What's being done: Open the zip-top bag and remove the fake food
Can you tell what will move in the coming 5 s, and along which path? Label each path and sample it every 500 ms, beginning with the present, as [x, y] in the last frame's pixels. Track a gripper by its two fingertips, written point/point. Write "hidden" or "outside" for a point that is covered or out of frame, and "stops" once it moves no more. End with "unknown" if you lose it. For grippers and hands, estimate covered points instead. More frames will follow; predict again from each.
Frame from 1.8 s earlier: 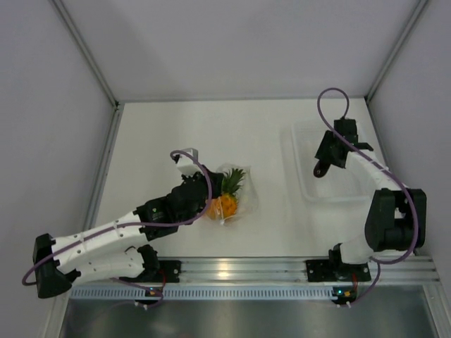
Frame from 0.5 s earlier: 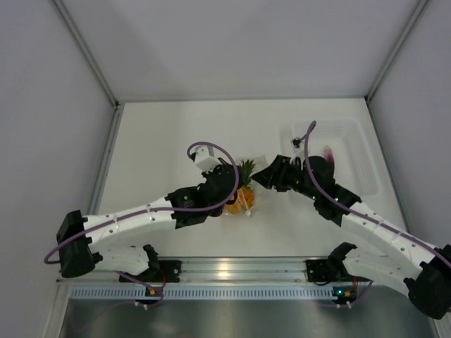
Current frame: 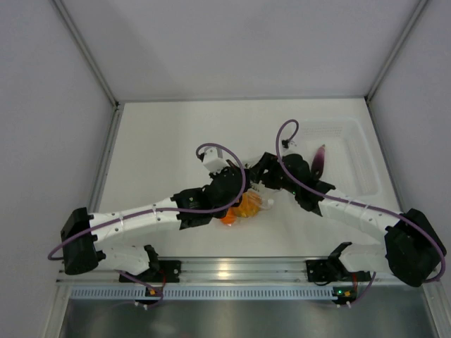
clear zip-top bag: [247, 193] [244, 196] [239, 199] [236, 202] [237, 200] [245, 204] [249, 199] [250, 198] [246, 194] stops
toy pineapple: [247, 195] [250, 197] [244, 202] [240, 206] [243, 206] [252, 208] [249, 200] [247, 191] [243, 179] [244, 166] [241, 161]
small green toy watermelon: hidden hidden [222, 203] [218, 206] [222, 206] [235, 211] hidden hidden hidden [257, 194] [248, 191]
toy orange: [228, 215] [236, 220] [229, 226] [224, 230] [226, 230] [234, 230] [240, 228] [241, 229] [242, 217] [247, 215] [245, 214]
robot's left gripper: [248, 170]/[248, 170] [250, 172]/[250, 172] [229, 174]/[229, 174] [229, 176]/[229, 176] [223, 173]/[223, 173] [223, 171]/[223, 171] [230, 173]/[230, 173] [231, 174]/[231, 174] [230, 173]/[230, 173] [217, 164]/[217, 164] [221, 168]/[221, 168]
robot's right gripper: [245, 173]/[259, 176] [235, 172]/[249, 175] [234, 180]/[241, 181] [234, 186]/[234, 186] [237, 182]/[237, 182] [247, 182]/[248, 181] [242, 172]/[243, 172] [245, 166]/[246, 166] [245, 154]/[245, 154] [247, 138]/[247, 137] [243, 141]/[244, 140]

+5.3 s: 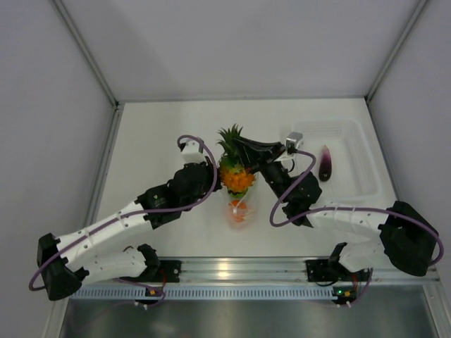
clear zip-top bag: [240, 193] [218, 177] [202, 165] [201, 164] [201, 166] [204, 173] [229, 174] [252, 175] [250, 180] [245, 185] [241, 190]
toy pineapple: [235, 163] [283, 153] [321, 149] [331, 160] [340, 164] [343, 160] stops
small green toy watermelon: [237, 189] [213, 176] [196, 167] [198, 169] [201, 172] [204, 179] [229, 178] [251, 179] [243, 182] [237, 184] [232, 185]
toy orange: [239, 211] [209, 197] [187, 187] [193, 190] [197, 194] [198, 200] [224, 200] [247, 201] [242, 204] [237, 206] [231, 207]
purple toy eggplant: [325, 163] [325, 163] [323, 162] [318, 157] [315, 154] stops
robot's left gripper: [222, 172]/[222, 172] [206, 164]/[206, 164] [196, 149]/[196, 149] [191, 151]/[191, 151] [186, 148]/[186, 148] [194, 157]/[194, 157] [221, 162]/[221, 162] [241, 158]/[241, 158] [237, 161]/[237, 161] [238, 165]/[238, 165] [231, 171]/[231, 171]
robot's right gripper: [234, 137]/[235, 137] [273, 118]/[274, 118] [333, 126]/[334, 126] [339, 146]/[345, 148] [323, 138]/[342, 143] [267, 155]/[278, 155] [238, 166]/[244, 165] [256, 165]/[264, 165] [262, 169]/[270, 168] [242, 175]/[253, 174] [238, 184]/[250, 183]

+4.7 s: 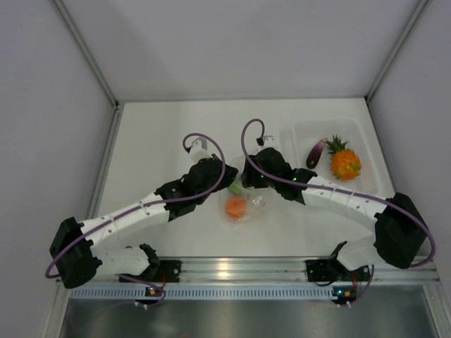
clear zip-top bag: [244, 187] [239, 192] [240, 191] [255, 187] [255, 188] [260, 184] [259, 183] [259, 180] [255, 177] [252, 172] [252, 171]
small green toy watermelon: [235, 184] [230, 185] [233, 185] [255, 182] hidden hidden hidden [256, 175] [251, 172] [247, 168] [250, 166]
toy orange: [235, 206] [228, 208] [232, 208] [266, 205] [269, 206] [272, 203] [267, 199] [266, 195] [260, 190] [256, 184] [258, 184]
robot's left gripper: [236, 170]/[236, 170] [230, 172]/[230, 172] [229, 170]/[229, 170] [226, 178]/[226, 178] [224, 182]/[224, 182] [233, 177]/[233, 177] [233, 177]/[233, 177] [235, 175]/[235, 175] [235, 175]/[235, 175] [234, 174]/[234, 174] [228, 169]/[228, 169]
robot's right gripper: [241, 178]/[253, 178] [235, 183]/[248, 182] [249, 180]/[262, 179] [265, 171]/[279, 168] [255, 186]/[270, 181] [259, 181]/[276, 177] [251, 186]/[271, 181] [247, 173]/[270, 170] [244, 172]/[265, 169] [239, 168]/[257, 165] [241, 166]/[260, 164]

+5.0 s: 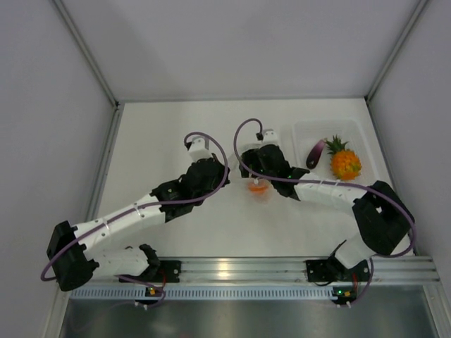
clear zip-top bag: [252, 171] [256, 179] [256, 184] [256, 176] [262, 178] [258, 179] [245, 176] [226, 175] [220, 176] [218, 177] [225, 175]
small green toy watermelon: [250, 165] [245, 167] [242, 168] [235, 163] [234, 167] [231, 166] [223, 153] [262, 136] [305, 128] [308, 144] [308, 144]
toy orange: [258, 184] [265, 198] [263, 208] [266, 193] [276, 194] [273, 197] [258, 200] [240, 197] [227, 199] [212, 200] [214, 201]
robot's left gripper: [227, 168]/[227, 168] [223, 165]/[223, 165] [227, 168]/[227, 168] [223, 170]/[223, 170] [223, 174]/[223, 174] [224, 174]/[224, 174] [222, 178]/[222, 178] [202, 178]/[202, 178] [195, 170]/[195, 170] [199, 167]/[199, 167] [208, 166]/[208, 166]
robot's right gripper: [241, 167]/[260, 164] [238, 174]/[256, 169] [236, 176]/[251, 171] [227, 171]/[244, 166] [228, 180]/[239, 170] [227, 175]/[235, 166] [213, 166]/[218, 158] [253, 139]/[269, 134] [303, 138]/[323, 143] [303, 133]/[326, 140] [277, 138]/[294, 140]

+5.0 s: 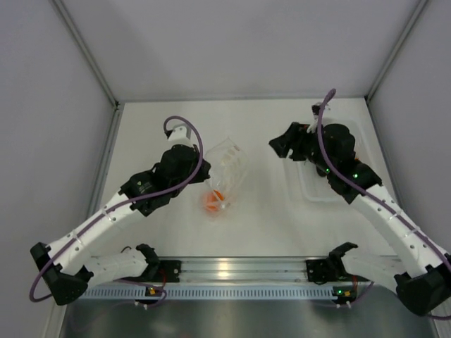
clear zip-top bag: [225, 175] [236, 172] [235, 182] [231, 189] [225, 189] [228, 187] [225, 187] [222, 182] [222, 181] [226, 183] [230, 182]
toy orange: [214, 201] [235, 197] [232, 201] [223, 203] [215, 201] [220, 195] [221, 190] [219, 186] [219, 185] [223, 188] [223, 182]
robot's left gripper: [209, 165]/[209, 165] [223, 161]/[223, 161] [218, 176]/[218, 176] [220, 178]/[220, 178] [218, 178]/[218, 178] [214, 183]/[214, 183] [209, 186]/[209, 186] [205, 188]/[205, 188] stops
robot's right gripper: [271, 142]/[286, 142] [231, 173]/[241, 170] [233, 181]/[246, 178] [226, 201]/[240, 197] [215, 201]/[230, 196] [216, 196]/[232, 192] [208, 187]/[224, 180] [210, 180]/[226, 175] [210, 180]/[226, 174] [215, 186]/[232, 180] [210, 178]/[227, 171]

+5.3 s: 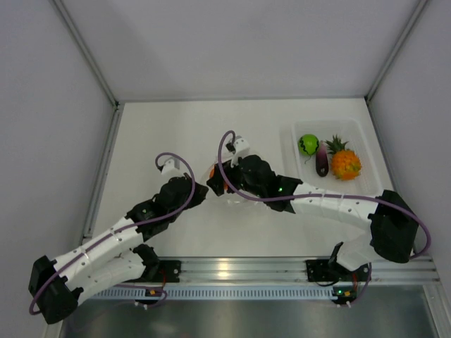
clear zip-top bag: [233, 181] [230, 182] [226, 181] [221, 180] [218, 180] [202, 173] [179, 155] [164, 147] [154, 144] stops
toy orange: [219, 178] [212, 183] [211, 184] [239, 170] [302, 163] [321, 175] [317, 183] [320, 182] stops
robot's left gripper: [206, 188]/[206, 188] [206, 188]/[206, 188] [204, 185]/[204, 185] [195, 184]/[195, 184] [194, 182]/[194, 182] [185, 174]/[185, 174] [156, 144]/[156, 144] [148, 128]/[148, 128] [159, 122]/[178, 118] [134, 122]/[162, 112] [104, 177]/[134, 171]
robot's right gripper: [208, 182]/[224, 174] [199, 197]/[210, 188] [192, 193]/[199, 187] [224, 175]/[237, 164] [313, 149]/[332, 153] [310, 161]/[335, 167] [307, 163]/[331, 165] [302, 178]/[322, 176] [303, 188]/[323, 184] [321, 178]/[348, 178] [338, 164]/[370, 165]

